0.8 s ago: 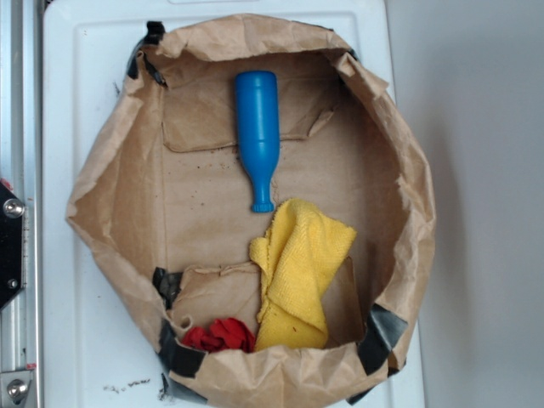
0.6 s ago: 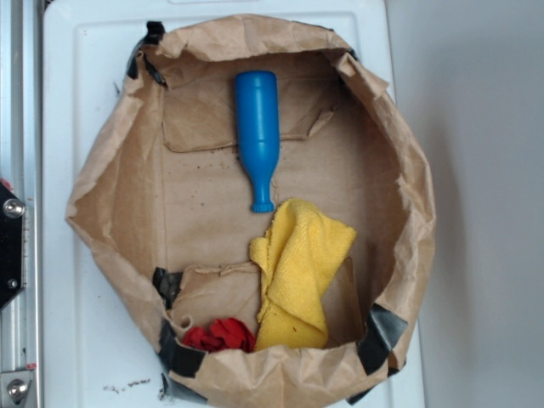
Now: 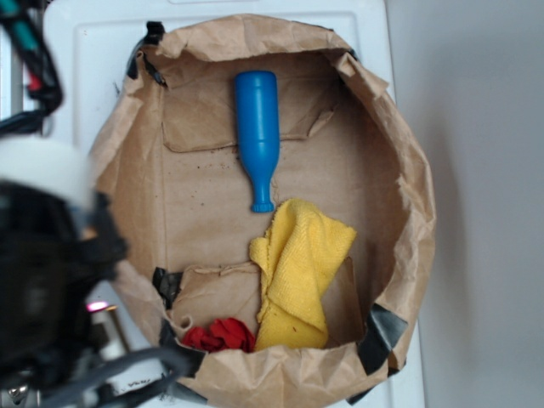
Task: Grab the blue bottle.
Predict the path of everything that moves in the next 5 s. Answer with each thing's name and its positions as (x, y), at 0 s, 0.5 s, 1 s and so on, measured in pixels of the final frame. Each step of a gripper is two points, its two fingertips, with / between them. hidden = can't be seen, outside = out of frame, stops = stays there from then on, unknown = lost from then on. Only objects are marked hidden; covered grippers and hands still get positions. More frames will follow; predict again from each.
blue bottle: (258, 137) (258, 137) (258, 137) hidden (258, 137) (258, 137) (258, 137) (258, 137) (258, 136) (236, 147) (201, 204)
robot's right gripper: (137, 199)/(171, 322) (242, 162)/(324, 237) (263, 118)/(346, 165) (261, 107)/(344, 151) (277, 111)/(355, 152) (306, 117)/(375, 153) (295, 100)/(366, 132) (281, 78)/(356, 99) (284, 93)/(354, 114) (276, 103)/(333, 126) (243, 163)/(298, 215)

